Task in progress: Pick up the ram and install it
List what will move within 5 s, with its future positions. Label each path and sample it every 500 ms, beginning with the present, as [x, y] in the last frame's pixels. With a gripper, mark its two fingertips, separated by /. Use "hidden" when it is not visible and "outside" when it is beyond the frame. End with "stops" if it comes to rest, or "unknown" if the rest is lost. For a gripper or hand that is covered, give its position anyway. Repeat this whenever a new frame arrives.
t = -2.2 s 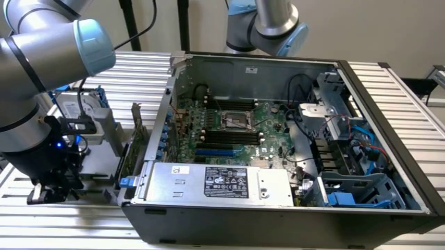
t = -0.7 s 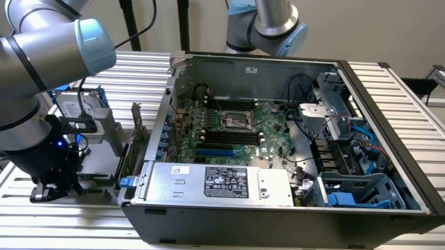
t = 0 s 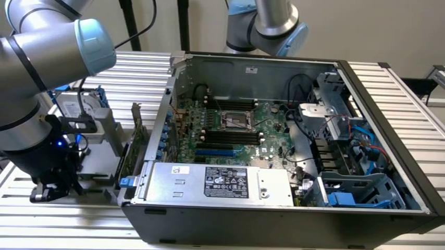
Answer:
green RAM stick: [72, 190] [72, 190] [72, 190] [69, 188] [64, 184] [58, 178] [57, 172] [55, 166] [54, 160] [60, 151] [66, 143]
gripper: [76, 192]/[76, 193] [76, 192]/[75, 193] [76, 191]/[75, 193] [74, 189]/[73, 191] [70, 184]/[69, 186] [65, 179]/[64, 180] [62, 172]/[61, 174] [59, 166]/[58, 168] [62, 159]/[61, 161] [67, 151]/[66, 153] [74, 143]/[73, 145]

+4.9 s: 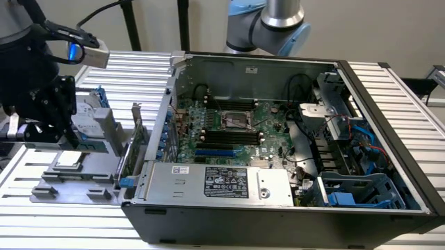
green RAM stick: [65, 144] [70, 136] [77, 129] [90, 124] [103, 119] [118, 115] [134, 113] [151, 111] [168, 109] [184, 107] [195, 103]
gripper: [72, 144]/[71, 146] [79, 136]/[78, 138] [88, 130]/[87, 132] [100, 126]/[99, 128] [114, 121]/[113, 122] [129, 116]/[128, 118] [146, 113]/[145, 115] [162, 111]/[162, 113] [179, 110]/[179, 112] [195, 109]/[195, 111] [206, 106]/[206, 108]

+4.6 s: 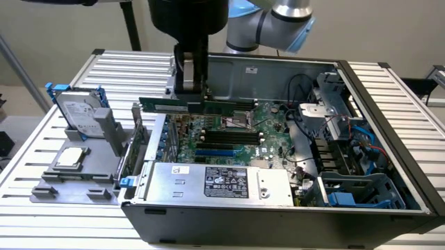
green RAM stick: [187, 106] [197, 103] [205, 98] [213, 93] [219, 88] [224, 83] [228, 80] [233, 80] [238, 80] [241, 81] [242, 81]
gripper: [197, 109]/[197, 110] [207, 105]/[207, 107] [215, 100]/[215, 102] [221, 94]/[221, 96] [227, 89]/[227, 90] [231, 84]/[231, 85] [235, 81]/[235, 82] [239, 81]/[239, 82] [245, 81]/[245, 83] stops

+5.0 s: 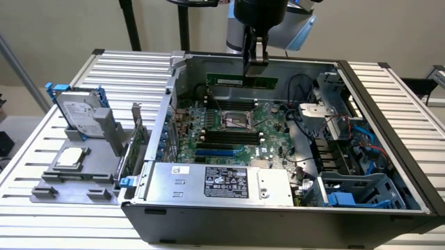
green RAM stick: [242, 81] [242, 81] [242, 81] [242, 82] [241, 84] [241, 88] [240, 92] [239, 95] [238, 99] [237, 102] [237, 105]
gripper: [248, 82]/[248, 83] [248, 82]/[248, 83] [248, 82]/[248, 83] [248, 82]/[248, 83] [247, 86]/[247, 87] [246, 89]/[246, 91] [245, 93]/[245, 94] [244, 96]/[244, 98] [244, 100]/[244, 101] [243, 103]/[243, 104] [242, 106]/[243, 108]

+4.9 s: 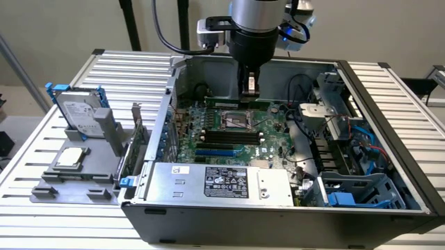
green RAM stick: [237, 104] [237, 108] [237, 113] [237, 117] [238, 120] [238, 123] [238, 126] [237, 129] [236, 130] stops
gripper: [243, 106]/[243, 107] [242, 109]/[242, 111] [242, 114]/[242, 115] [242, 117]/[243, 119] [243, 120]/[243, 122] [243, 123]/[243, 125] [243, 126]/[243, 128] [242, 129]/[242, 130] [241, 130]/[242, 132] stops

